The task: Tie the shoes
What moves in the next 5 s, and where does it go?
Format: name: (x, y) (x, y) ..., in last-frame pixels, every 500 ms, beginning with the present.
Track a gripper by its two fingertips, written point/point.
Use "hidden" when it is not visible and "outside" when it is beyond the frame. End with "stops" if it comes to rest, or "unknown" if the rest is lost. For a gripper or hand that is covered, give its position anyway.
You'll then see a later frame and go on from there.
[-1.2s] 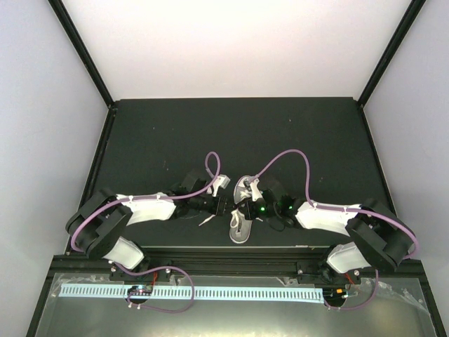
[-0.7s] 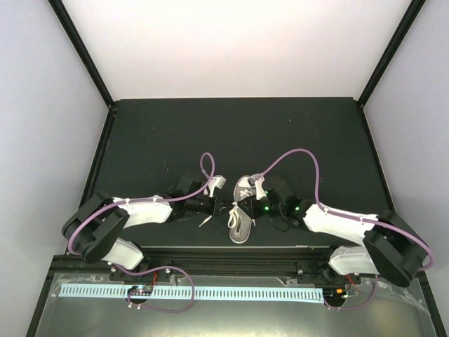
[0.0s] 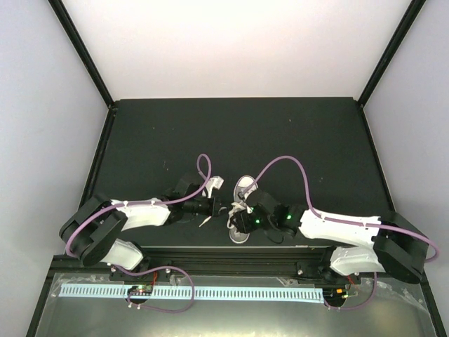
right gripper: (230, 218)/(232, 223) (230, 218)/(232, 222) (240, 214)/(241, 220) (249, 215)/(249, 221) (253, 220)/(254, 225) (253, 225)/(254, 230) (255, 222)/(256, 227) (254, 214)/(254, 220) (250, 210)/(251, 215) (250, 209)/(251, 212) (259, 213)/(260, 219)

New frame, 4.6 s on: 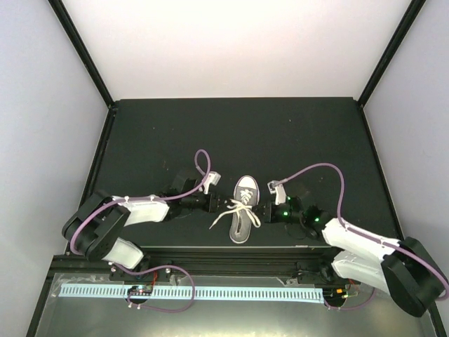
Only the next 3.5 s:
left gripper: (227, 201)/(227, 207) (232, 202)/(231, 207) (235, 204)/(234, 207) (235, 204)/(234, 207) (232, 202)/(231, 205) (230, 192)/(227, 196) (228, 179)/(224, 185) (177, 150)/(174, 161)
right gripper: (253, 208)/(253, 211) (262, 215)/(262, 222) (257, 218)/(258, 225) (254, 224)/(255, 229) (260, 223)/(260, 227) (258, 208)/(259, 213) (254, 188)/(257, 195) (291, 160)/(292, 171)

